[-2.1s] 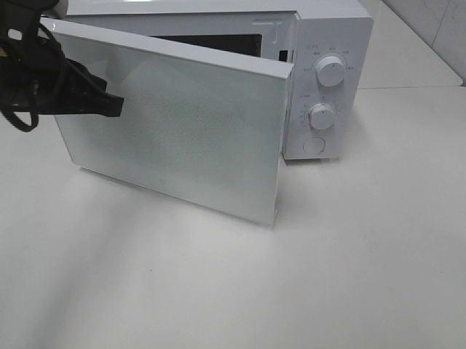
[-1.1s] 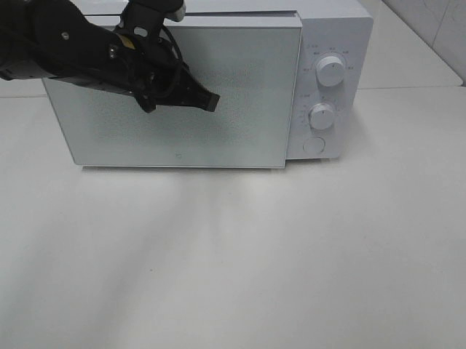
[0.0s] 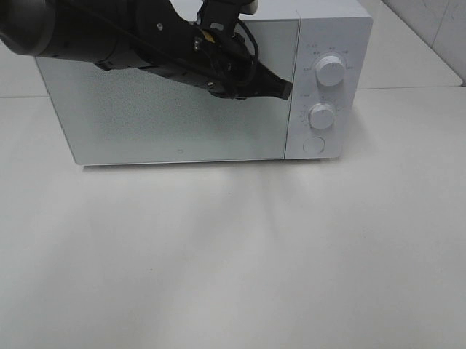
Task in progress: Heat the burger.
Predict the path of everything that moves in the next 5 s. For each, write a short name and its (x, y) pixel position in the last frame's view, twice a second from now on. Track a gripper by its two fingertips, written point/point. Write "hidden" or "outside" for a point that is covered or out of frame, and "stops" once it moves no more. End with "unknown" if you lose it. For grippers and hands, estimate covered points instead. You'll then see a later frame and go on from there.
left gripper: (253, 75)/(250, 71) (242, 96)/(240, 93) (219, 129)/(222, 127) (147, 148)/(151, 146) (103, 132)/(107, 129) outside outside outside outside outside outside

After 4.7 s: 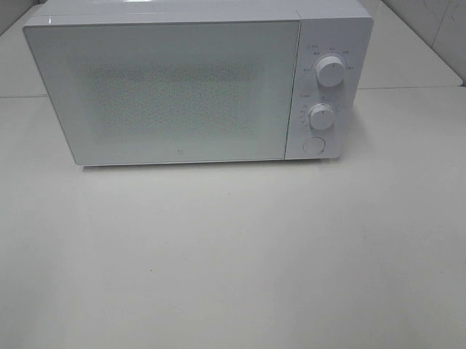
right gripper: outside outside (457, 80)/(465, 71) (424, 81)/(444, 70) (367, 94)/(394, 86) (318, 114)/(346, 112) (305, 129)/(340, 128) (306, 130)/(341, 129) (296, 115)/(334, 114) (295, 119)/(334, 117) (295, 123)/(335, 121)

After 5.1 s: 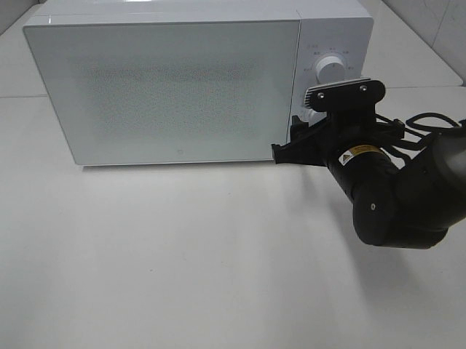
right gripper: (295, 123)/(335, 121) (296, 121)/(336, 119) (297, 120)/(336, 118) (298, 119)/(337, 117) (306, 117)/(338, 116) (309, 117)/(335, 116) (313, 113)/(330, 121) (317, 109)/(325, 125) (320, 105)/(321, 129) (320, 100)/(322, 129) (320, 95)/(324, 129)

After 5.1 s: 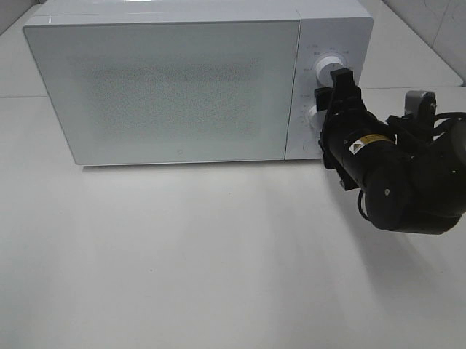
right gripper: (320, 95)/(324, 129) (300, 91)/(323, 114) (297, 185)/(289, 148) (344, 178)/(341, 149) (391, 171)/(394, 150) (419, 167)/(425, 151) outside outside outside outside outside

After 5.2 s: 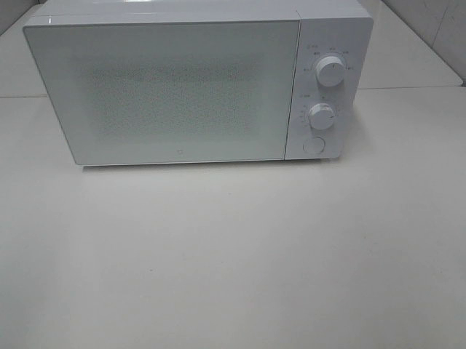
right gripper: outside outside outside outside (423, 120)/(426, 117) (367, 132)/(370, 129) (318, 152)/(321, 150) (311, 159)/(314, 158) (306, 152)/(309, 154) (309, 143)/(312, 145) (309, 139)/(311, 142)

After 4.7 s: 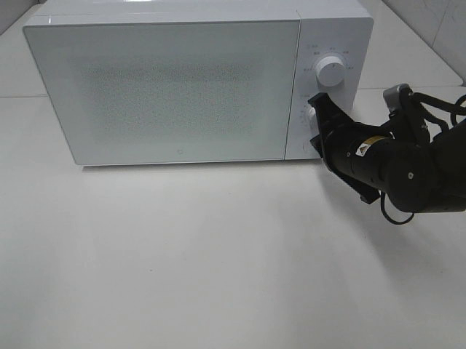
white microwave door: (171, 95) (171, 95) (171, 95) (171, 95) (172, 97) (144, 136) (110, 160) (99, 166) stops
right gripper: (313, 140)/(315, 143) (307, 139)/(309, 142) (309, 144)/(311, 147) (309, 145)/(311, 148) (309, 145)/(311, 148) (309, 145)/(310, 148) (314, 143)/(316, 146) (326, 144)/(329, 145) (316, 156)/(319, 155) (338, 192)/(340, 189) (314, 202)/(317, 198)

